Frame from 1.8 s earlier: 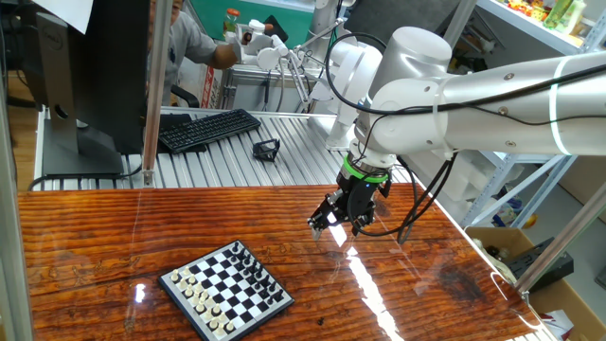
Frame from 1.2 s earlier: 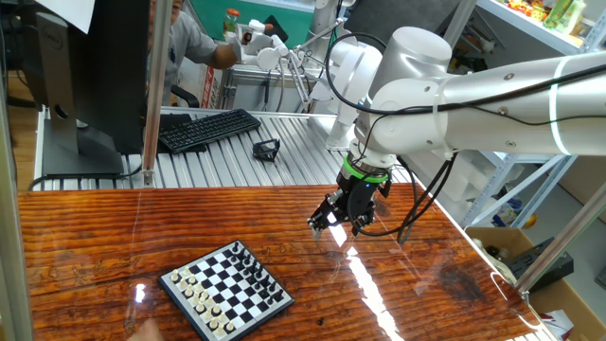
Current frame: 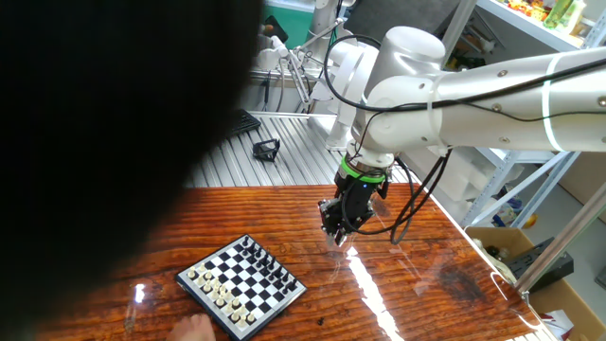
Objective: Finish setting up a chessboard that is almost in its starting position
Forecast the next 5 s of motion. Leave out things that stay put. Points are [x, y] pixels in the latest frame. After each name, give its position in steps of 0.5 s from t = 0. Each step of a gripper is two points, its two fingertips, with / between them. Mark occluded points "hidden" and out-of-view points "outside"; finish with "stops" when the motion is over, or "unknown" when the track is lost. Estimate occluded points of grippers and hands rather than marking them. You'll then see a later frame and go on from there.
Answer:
gripper: [326, 245]/[337, 244] [331, 244]/[331, 244] [327, 253]/[327, 253] [328, 271]/[328, 271] [330, 281]/[330, 281] [328, 288]/[328, 288] [326, 294]/[326, 294] [326, 299]/[326, 299] [328, 306]/[328, 306] [327, 309]/[327, 309] [327, 312]/[327, 312]

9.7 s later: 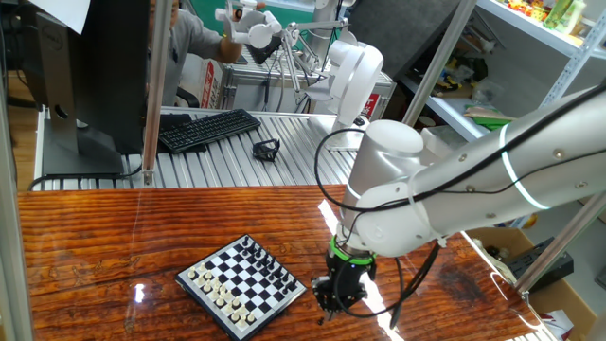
gripper: [327, 319]/[327, 319] [322, 320]/[322, 320] [322, 320]/[322, 320] [320, 320]/[324, 320] [314, 319]/[330, 319] [314, 319]/[330, 319] [314, 319]/[330, 319] [314, 319]/[330, 319] [319, 329]/[335, 329] [316, 328]/[347, 330] [314, 328]/[348, 330]

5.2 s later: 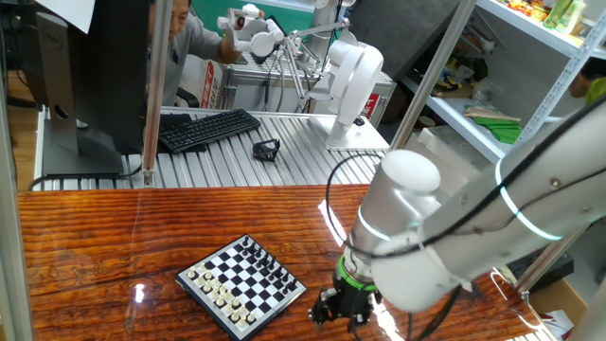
gripper: [316, 327]/[348, 329] [316, 329]/[340, 330] [318, 329]/[339, 330] [318, 325]/[335, 326] [318, 325]/[334, 326] [314, 325]/[331, 326] stops

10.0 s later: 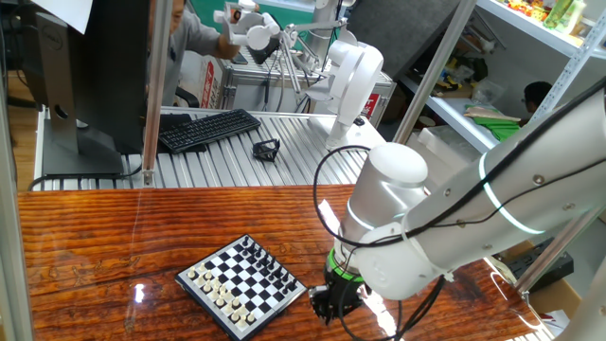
black chess pawn: [328, 320] [328, 317] [328, 314] [327, 310] [325, 306] [323, 307] stops
gripper: [322, 322]/[324, 322] [323, 320]/[325, 320] [323, 316]/[325, 316] [322, 310]/[324, 310] [321, 308]/[323, 308] [316, 308]/[319, 308] stops

